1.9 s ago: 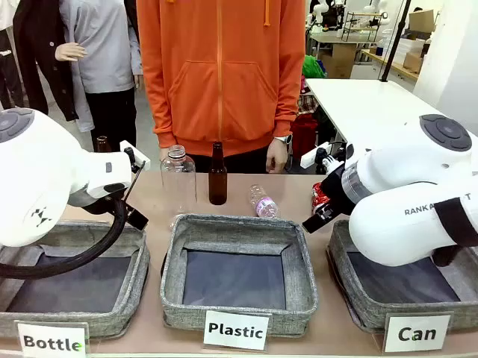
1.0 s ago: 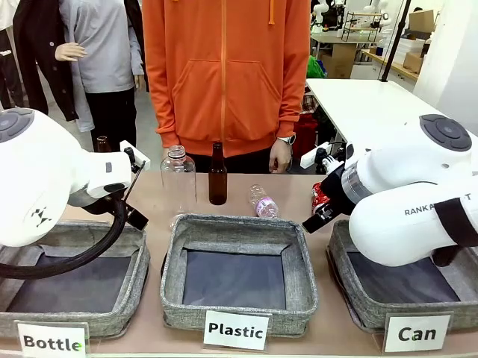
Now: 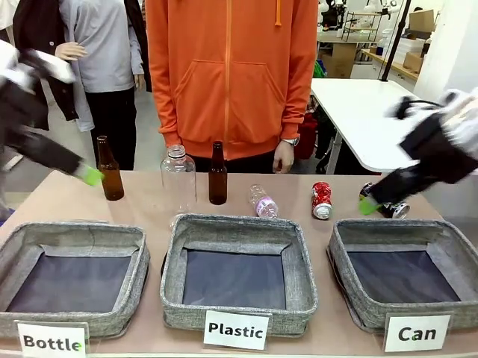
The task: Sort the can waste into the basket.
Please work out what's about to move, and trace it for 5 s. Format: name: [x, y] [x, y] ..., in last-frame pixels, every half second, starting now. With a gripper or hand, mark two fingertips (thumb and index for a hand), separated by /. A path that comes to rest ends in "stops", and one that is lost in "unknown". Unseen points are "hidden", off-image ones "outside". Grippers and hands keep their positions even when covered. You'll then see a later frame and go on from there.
brown glass bottle: [110, 172] [110, 172] [110, 172] [107, 162] [147, 72] [157, 31] [116, 153] [101, 260] [99, 280] [92, 280] [90, 280]
hand on the left: [177, 162]/[170, 168] [179, 162]/[173, 168] [145, 165]/[120, 161] [123, 166]/[98, 165] [144, 80]/[155, 84] [147, 41]/[174, 42] [122, 155]/[111, 158] [118, 254]/[82, 259] [131, 211]/[108, 215] [152, 151]/[143, 155] [167, 162]/[161, 167]
hand on the right: [275, 169]/[281, 173] [276, 172]/[282, 175] [279, 172]/[286, 175] [278, 171]/[285, 174] [274, 171]/[281, 174] [269, 169]/[275, 174] [268, 164]/[273, 169] [269, 157]/[273, 162] [269, 161]/[274, 166] [274, 170]/[279, 174] [277, 173]/[284, 175]
robot's left gripper: [103, 183]/[80, 171] outside outside outside outside outside outside outside outside outside outside
robot's right gripper: [386, 202]/[358, 210] outside outside outside outside [457, 166]/[420, 156] [447, 171]/[410, 166] [402, 180]/[371, 180] [391, 189]/[362, 189] [390, 196]/[362, 196] [385, 202]/[363, 202]

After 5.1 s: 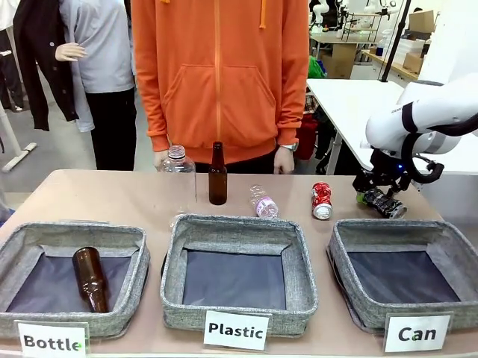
small plastic bottle with pink label: [264, 204] [264, 204] [265, 204] [267, 143] [262, 41] [264, 74] [267, 211] [267, 276] [266, 274] [263, 275] [261, 275]
crushed black can: [382, 201] [377, 202] [377, 201] [419, 170] [446, 205] [450, 228] [409, 256] [397, 250] stops
hand on the left: [166, 166]/[160, 171] [170, 161]/[164, 166] [172, 158]/[166, 164] [174, 161]/[167, 167] [175, 162]/[168, 168] [174, 161]/[167, 166] [172, 157]/[166, 163] [174, 144]/[168, 150] [170, 158]/[164, 164] [168, 165]/[162, 171] [171, 165]/[162, 172]
hand on the right: [276, 173]/[282, 175] [265, 162]/[272, 166] [252, 204]/[281, 215] [267, 138]/[279, 152] [280, 51]/[253, 39] [278, 81]/[251, 75] [244, 205]/[284, 216] [251, 275]/[286, 279] [285, 143]/[291, 154] [284, 165]/[289, 168] [286, 171]/[292, 174]
robot's right gripper: [381, 203]/[363, 203] [380, 205]/[365, 204] [378, 203]/[367, 203] [415, 169]/[403, 169] [451, 214]/[452, 220] [460, 221]/[475, 239] [459, 217]/outside [453, 216]/[473, 239] [469, 201]/outside [468, 177]/outside [466, 184]/outside

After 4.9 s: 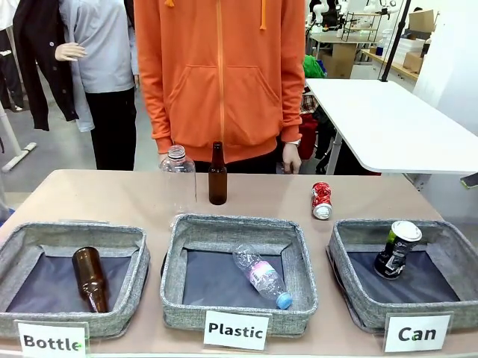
large clear plastic bottle: [178, 181] [178, 181] [178, 181] [166, 135] [165, 52] [170, 37] [183, 111] [223, 256] [216, 263] [211, 268] [211, 268]
hand on the left: [170, 166]/[164, 172] [176, 163]/[157, 175] [181, 160]/[150, 179] [179, 131]/[149, 150] [167, 63]/[172, 66] [163, 44]/[177, 52] [183, 101]/[169, 131] [231, 227]/[192, 249] [194, 182]/[174, 195] [165, 150]/[160, 155] [168, 168]/[161, 168]
hand on the right: [287, 171]/[293, 174] [283, 170]/[289, 173] [279, 169]/[285, 173] [281, 170]/[287, 174] [279, 172]/[286, 175] [279, 172]/[285, 175] [281, 171]/[287, 174] [279, 169]/[285, 173] [275, 170]/[281, 174] [272, 171]/[278, 175] [276, 171]/[283, 175]
robot's right gripper: [465, 184]/outside [467, 184]/outside [467, 184]/outside [421, 171]/[411, 139] [365, 186]/[330, 172] [368, 184]/[332, 173] [344, 183]/[311, 175] [341, 202]/[310, 200] [337, 206]/[313, 206] [329, 208]/[322, 208] [333, 207]/[318, 206]

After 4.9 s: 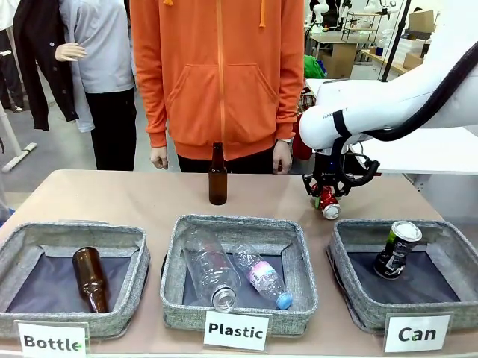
brown glass bottle: [217, 176] [217, 176] [217, 176] [217, 176] [214, 78] [203, 2] [92, 182] [47, 269] [42, 278] stops
crushed red can: [326, 201] [337, 176] [396, 183] [436, 203] [436, 230] [423, 294] stops
crushed black can: [397, 250] [397, 250] [397, 250] [397, 250] [397, 250] [386, 243] stops
hand on the left: [166, 167]/[159, 167] [176, 171]/[169, 172] [202, 156]/[190, 174] [222, 166]/[206, 185] [210, 80]/[220, 92] [189, 4]/[219, 10] [102, 182]/[80, 189] [66, 264]/[25, 274] [103, 187]/[82, 196] [139, 141]/[131, 146] [156, 157]/[150, 160]
hand on the right: [274, 171]/[281, 175] [285, 172]/[292, 175] [281, 168]/[286, 173] [281, 167]/[286, 173] [283, 170]/[288, 174] [280, 172]/[288, 175] [276, 166]/[282, 171] [272, 161]/[277, 167] [269, 166]/[275, 170] [270, 171]/[277, 174] [273, 172]/[280, 175]
robot's right gripper: [333, 207]/[318, 207] [342, 184]/[327, 184] [395, 176]/[386, 180] [439, 216]/[444, 226] [440, 210]/[450, 230] [437, 212]/[446, 232] [436, 213]/[445, 232] [423, 203]/[422, 189] [409, 160]/[419, 120] stops

